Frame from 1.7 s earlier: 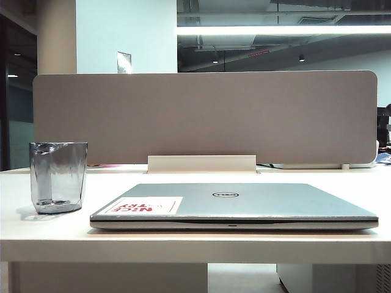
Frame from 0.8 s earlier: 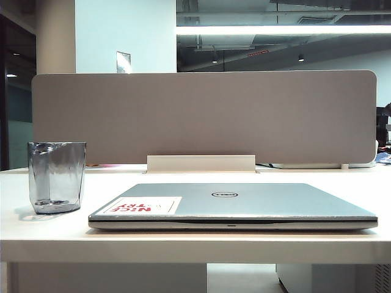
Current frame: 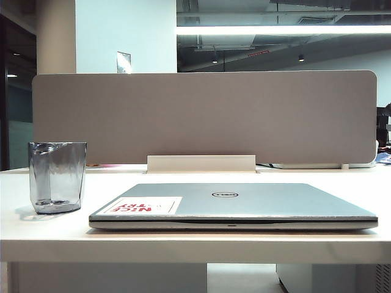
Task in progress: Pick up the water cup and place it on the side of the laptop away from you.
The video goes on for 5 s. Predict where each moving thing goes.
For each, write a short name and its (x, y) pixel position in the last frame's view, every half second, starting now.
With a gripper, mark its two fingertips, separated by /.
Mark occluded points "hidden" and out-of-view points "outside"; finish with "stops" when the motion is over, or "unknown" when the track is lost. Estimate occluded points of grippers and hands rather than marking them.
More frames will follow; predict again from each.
clear cup with handle: (57, 177) (57, 177) (57, 177) (57, 177) (48, 175) (36, 167) (55, 147) (122, 107) (172, 114) (200, 134) (206, 148)
robot's left gripper: outside (13, 172)/(24, 171) (28, 191)/(38, 194) (34, 180)/(42, 183) (48, 179)/(52, 181) (52, 174)/(53, 175) (74, 140)/(75, 140) (143, 96)/(144, 95) (191, 105)/(192, 105) (227, 124)/(228, 124) (234, 136)/(236, 136)

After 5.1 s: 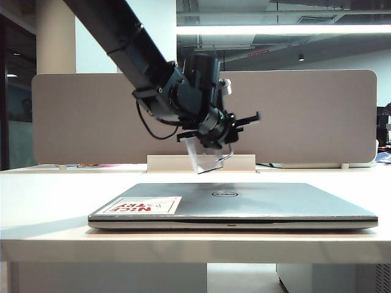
clear cup with handle: (207, 150) (206, 160) (208, 161) (209, 161) stops
robot's left gripper: (230, 138)/(231, 138) (229, 149)/(230, 148) (231, 149)/(232, 149) (229, 150)/(237, 149) (223, 145)/(234, 143) (215, 136)/(226, 134) (182, 72)/(183, 72) (135, 65)/(136, 65) (63, 55)/(64, 55) outside outside

